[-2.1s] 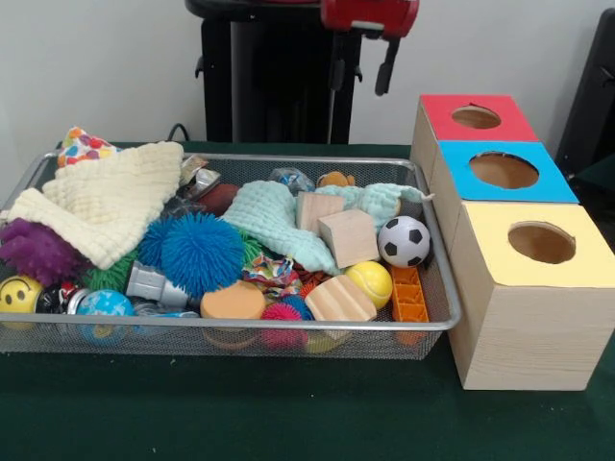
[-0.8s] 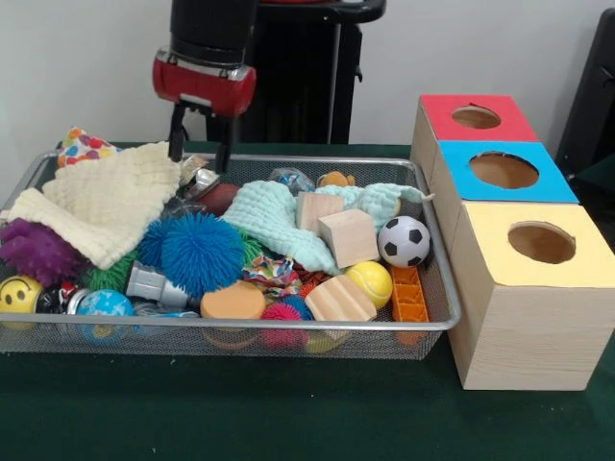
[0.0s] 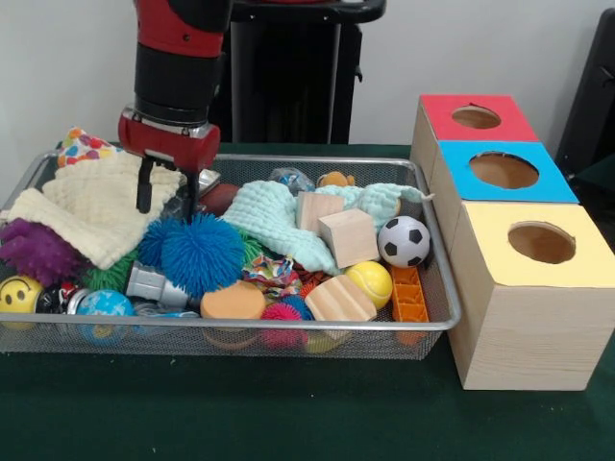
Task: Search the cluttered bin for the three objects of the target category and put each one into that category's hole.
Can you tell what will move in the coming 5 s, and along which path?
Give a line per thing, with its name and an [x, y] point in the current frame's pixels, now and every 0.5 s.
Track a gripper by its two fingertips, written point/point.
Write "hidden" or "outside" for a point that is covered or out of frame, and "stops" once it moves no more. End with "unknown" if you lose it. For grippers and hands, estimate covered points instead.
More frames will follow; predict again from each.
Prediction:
crumpled clear and blue plastic wrapper: [291, 184] [291, 184] [291, 184] [291, 184] [291, 184] [297, 184] [307, 182] [310, 182] [311, 182] [312, 182] [319, 184]
gripper: [183, 218]/[150, 209] [217, 194]/[181, 185] [217, 202]/[181, 195] [244, 194]/[212, 190] [290, 171]/[259, 170] [313, 169]/[283, 171] [321, 166]/[292, 170] [321, 172]/[293, 177] [324, 173]/[295, 178] [324, 173]/[296, 178] [339, 179]/[312, 185]

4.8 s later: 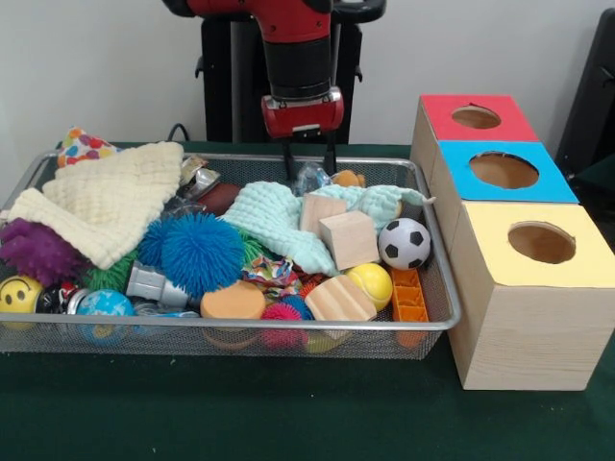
crumpled clear and blue plastic wrapper: [313, 182] [327, 186] [329, 191] [329, 198] [329, 200] [326, 200] [323, 191] [323, 175] [335, 153] [364, 120] [403, 98]
wooden cube: [350, 240] [350, 244] [350, 246] [349, 247] [349, 247] [349, 247] [348, 247] [338, 249] stops
wooden cube: [323, 216] [325, 221] [324, 223] [321, 225] [320, 226] [318, 227] [314, 224] [310, 220] [313, 219] stops
gripper: [325, 174]/[297, 179] [341, 181]/[314, 187] [341, 191]/[315, 198] [333, 202]/[317, 206] [331, 202]/[319, 205] [324, 199]/[314, 201] [321, 180]/[311, 182] [323, 159]/[313, 159] [325, 136]/[316, 137] [361, 100]/[351, 101] [402, 66]/[392, 66]

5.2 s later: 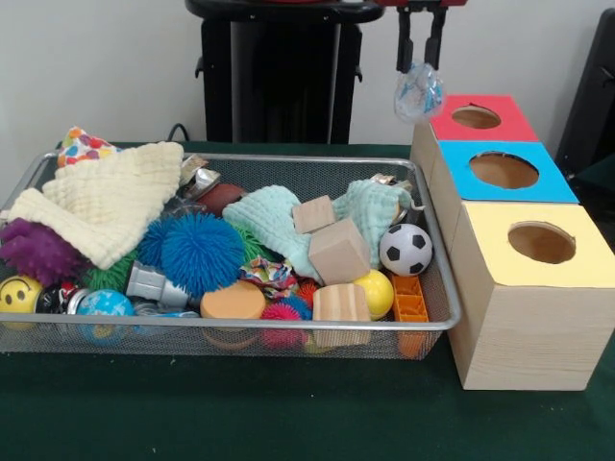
crumpled clear and blue plastic wrapper: [419, 93] [449, 124] [467, 138] [483, 150] [495, 163] [509, 169] [524, 163] [536, 152] [530, 149] [520, 147] [517, 163]
gripper: [419, 68]/[409, 68] [449, 99]/[439, 99] [468, 114]/[458, 113] [485, 124]/[475, 123] [505, 137]/[494, 135] [508, 145]/[497, 144] [531, 134]/[520, 134] [540, 124]/[530, 123] [532, 121]/[522, 119] [526, 120]/[512, 118] [527, 122]/[490, 117]

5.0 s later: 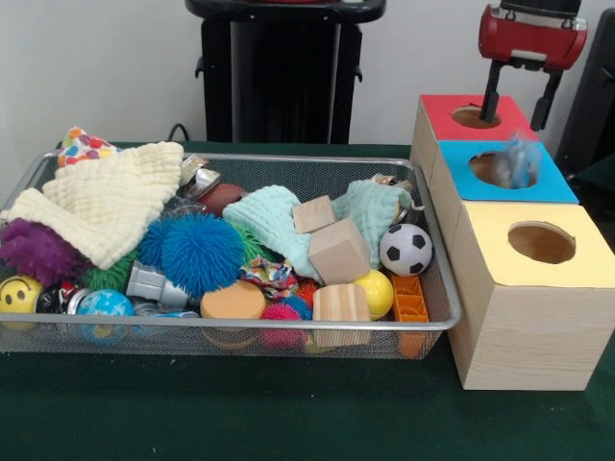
cream cloth: [104, 199] [104, 199] [104, 199] [104, 199] [104, 199] [104, 199] [103, 201] [99, 207] [97, 210] [109, 209] [142, 205]
polka-dot wrapper: [86, 157] [86, 157] [86, 157] [86, 157] [86, 157] [86, 157] [86, 157] [86, 157] [95, 156] [111, 152] [127, 149]
gripper: [527, 122]/[490, 117] [520, 122]/[483, 117] [504, 125]/[467, 119] [406, 131]/[370, 122] [258, 140]/[228, 129] [179, 156]/[153, 144] [163, 169]/[137, 159] [164, 184]/[137, 176] [160, 204]/[144, 200] [174, 203]/[174, 203] [231, 185]/[231, 185]

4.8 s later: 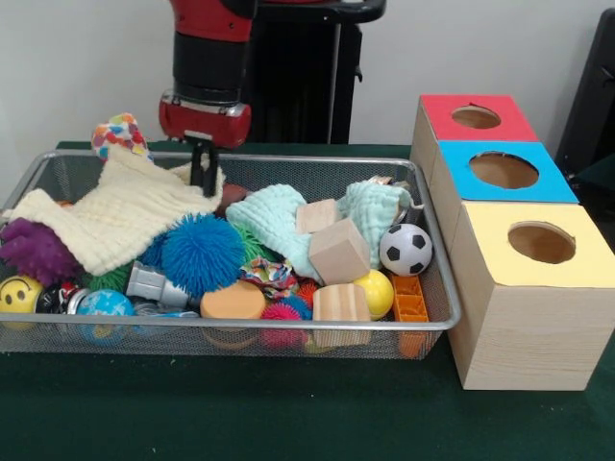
cream cloth: [122, 208] [189, 197] [250, 185] [288, 171] [314, 168] [315, 193] stops
polka-dot wrapper: [123, 149] [135, 148] [135, 154] stops
mint green cloth: [316, 226] [320, 226] [325, 226] [331, 226] stops
gripper: [205, 192]/[205, 192] [270, 175]/[270, 175] [318, 147]/[318, 147] [347, 106]/[347, 106] [352, 79]/[350, 79] [337, 84]/[302, 77] [300, 94]/[265, 87] [218, 140]/[185, 131] [189, 206]/[154, 197] [200, 278]/[161, 269] [202, 337]/[160, 329]

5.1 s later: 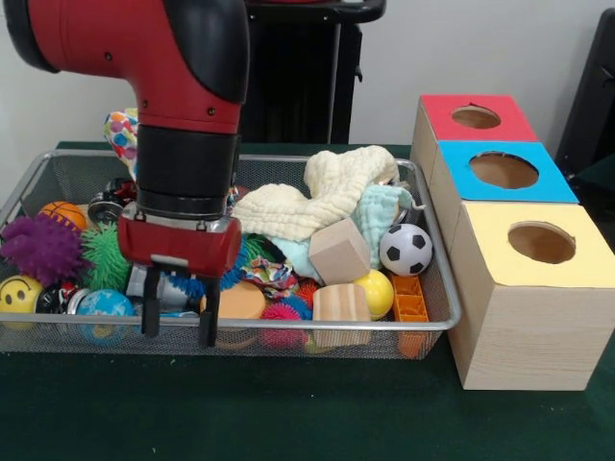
gripper: [197, 344]/[155, 336] [152, 335]/[111, 328] [134, 304]/[94, 297] [152, 292]/[114, 285] [172, 284]/[136, 278] [188, 288]/[152, 283] [199, 303]/[163, 300] [190, 302]/[154, 298] [179, 300]/[142, 294] [175, 312]/[137, 306] [190, 325]/[153, 319]

